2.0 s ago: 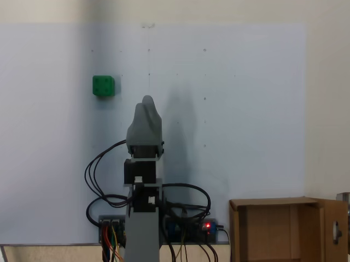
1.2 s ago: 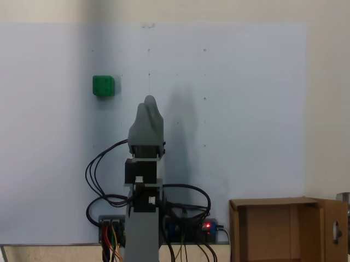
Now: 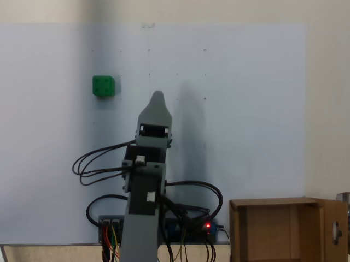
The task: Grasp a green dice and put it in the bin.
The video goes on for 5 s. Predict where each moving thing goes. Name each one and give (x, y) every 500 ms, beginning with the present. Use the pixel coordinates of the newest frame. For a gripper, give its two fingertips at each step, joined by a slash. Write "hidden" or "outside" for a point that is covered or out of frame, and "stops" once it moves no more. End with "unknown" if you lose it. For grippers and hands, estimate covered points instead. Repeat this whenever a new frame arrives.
gripper: (157, 92)/(154, 118) (139, 123)/(135, 153) (108, 97)/(109, 127) (108, 89)/(105, 119) (99, 78)/(96, 109) (98, 71)/(95, 101) (101, 66)/(97, 94) (107, 66)/(102, 94) (108, 71)/(104, 96) (108, 84)/(106, 97) (106, 77)/(103, 92)

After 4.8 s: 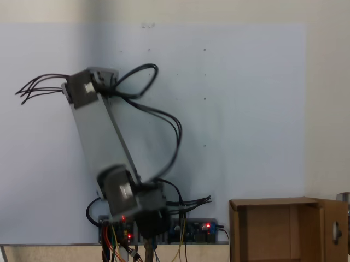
green dice: hidden hidden hidden (267, 171) (282, 235) (269, 246) (264, 247) stops
gripper: (109, 80)/(106, 94) (97, 87)/(95, 103) (172, 84)/(164, 97) (281, 164)/(264, 169) (300, 237)/(283, 236) (320, 240)/(283, 237) (338, 169)/(298, 178) (199, 47)/(190, 79) (150, 62)/(151, 94) (151, 74)/(153, 101) (153, 85)/(154, 107)

